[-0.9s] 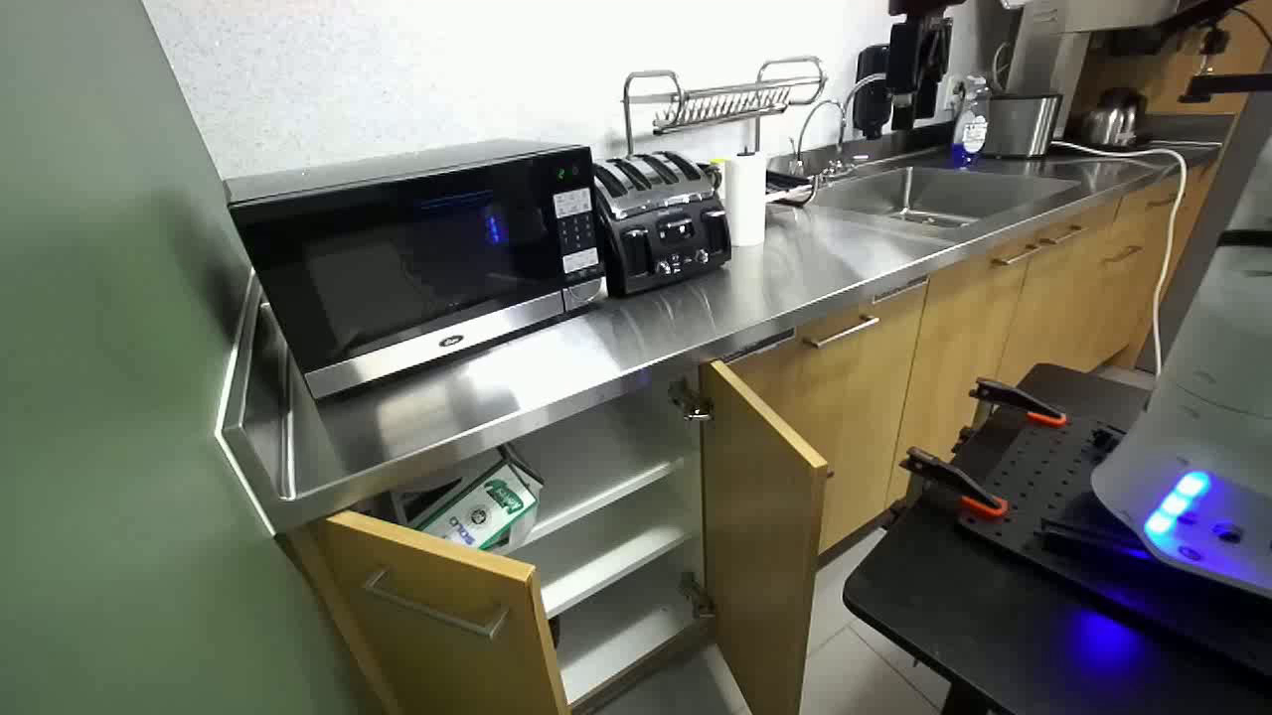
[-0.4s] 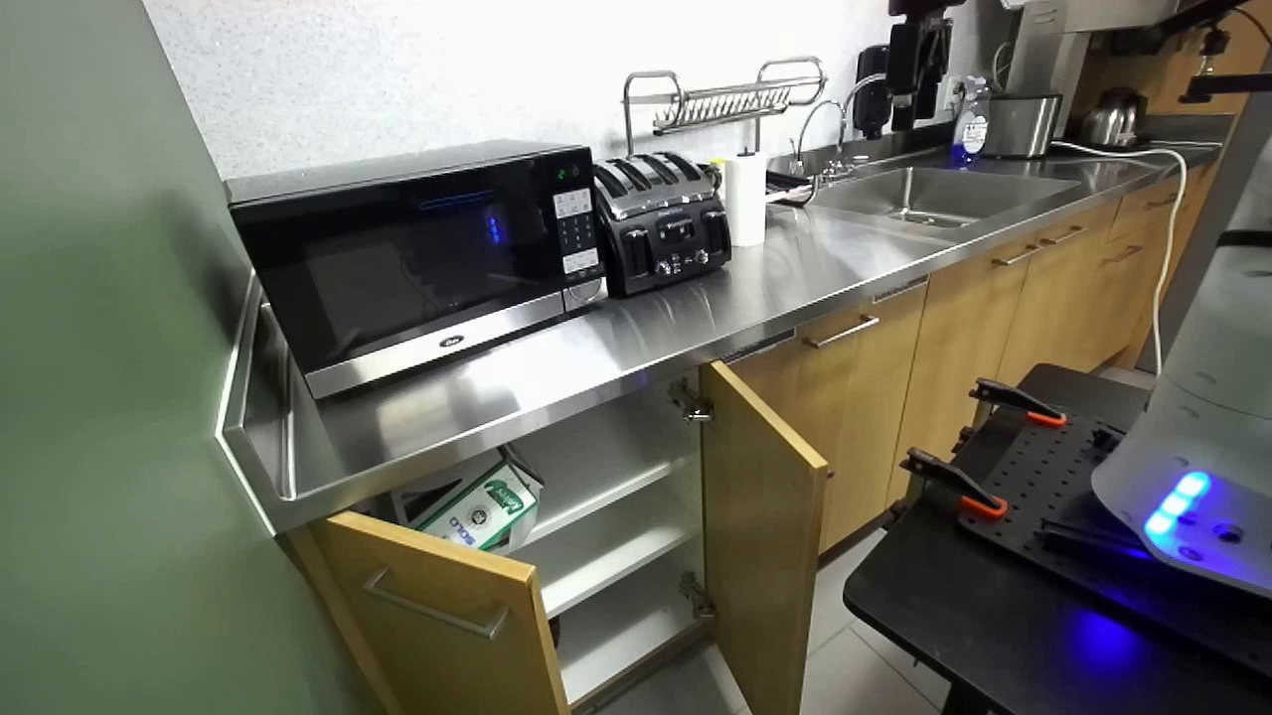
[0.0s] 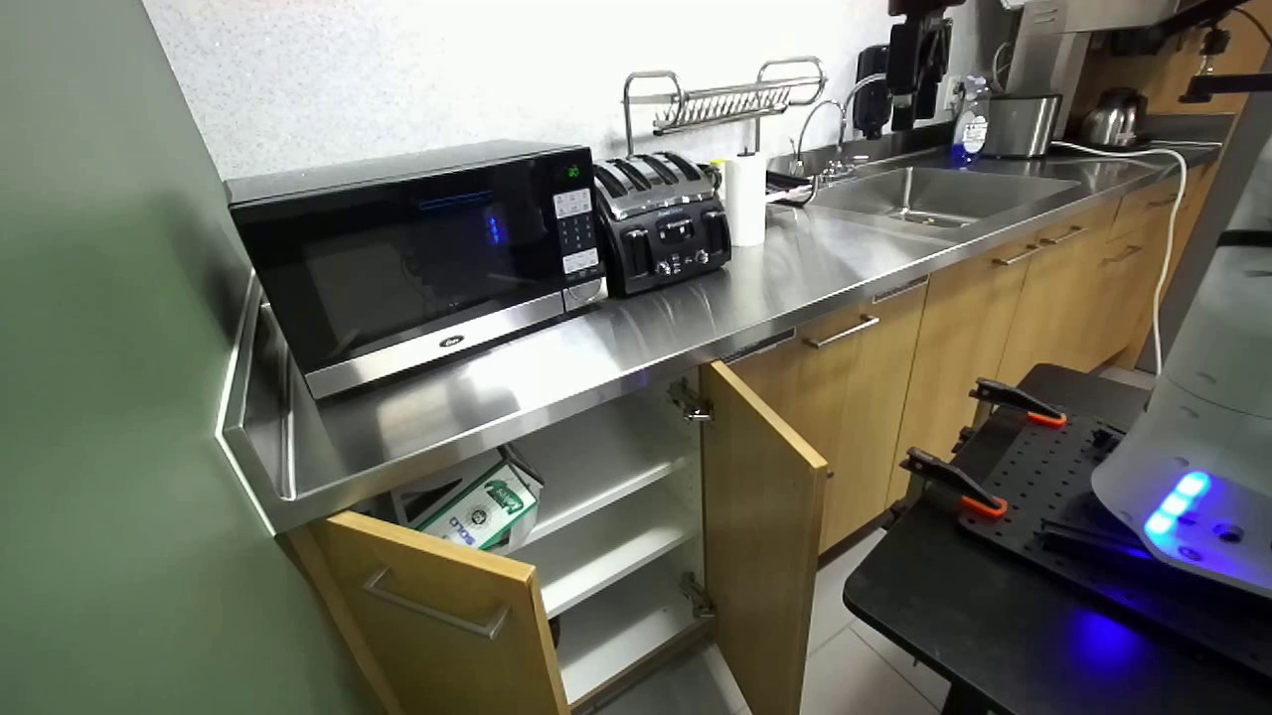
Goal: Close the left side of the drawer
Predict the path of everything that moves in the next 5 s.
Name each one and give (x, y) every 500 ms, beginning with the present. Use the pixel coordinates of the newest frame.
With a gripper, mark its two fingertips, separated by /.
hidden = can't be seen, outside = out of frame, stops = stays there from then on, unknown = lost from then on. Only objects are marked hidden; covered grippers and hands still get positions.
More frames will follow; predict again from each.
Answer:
gripper: (920, 118)/(901, 129) (917, 120)/(898, 131) (834, 191)/(839, 212) (773, 288)/(811, 329) (768, 284)/(805, 325) (666, 300)/(715, 338) (558, 380)/(624, 408) (522, 429)/(590, 457) (479, 454)/(545, 487) (459, 523)/(490, 537) (463, 579)/(464, 580)

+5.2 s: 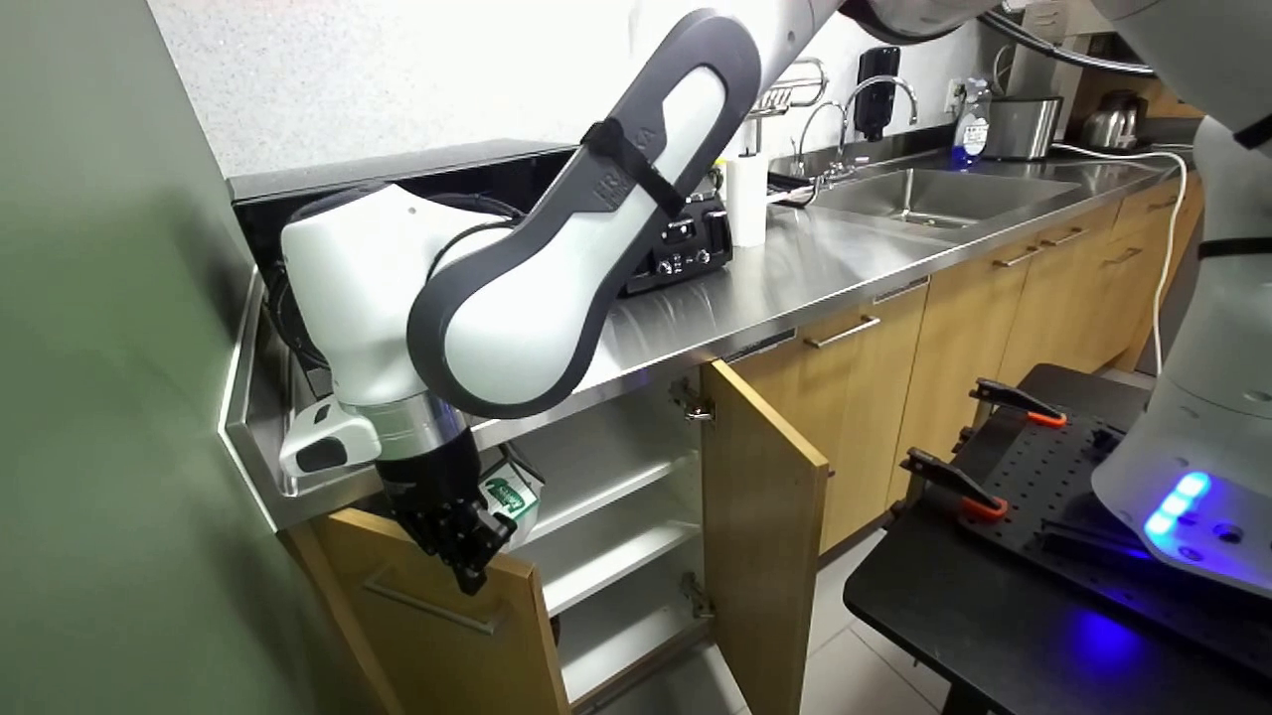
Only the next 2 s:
wooden cabinet door with metal handle: (455, 630) (461, 624) (470, 611) (469, 601) (465, 594)
gripper: (472, 584)/(472, 584) (501, 568)/(501, 568) (538, 510)/(539, 510) (543, 482)/(544, 482) (532, 458)/(532, 457)

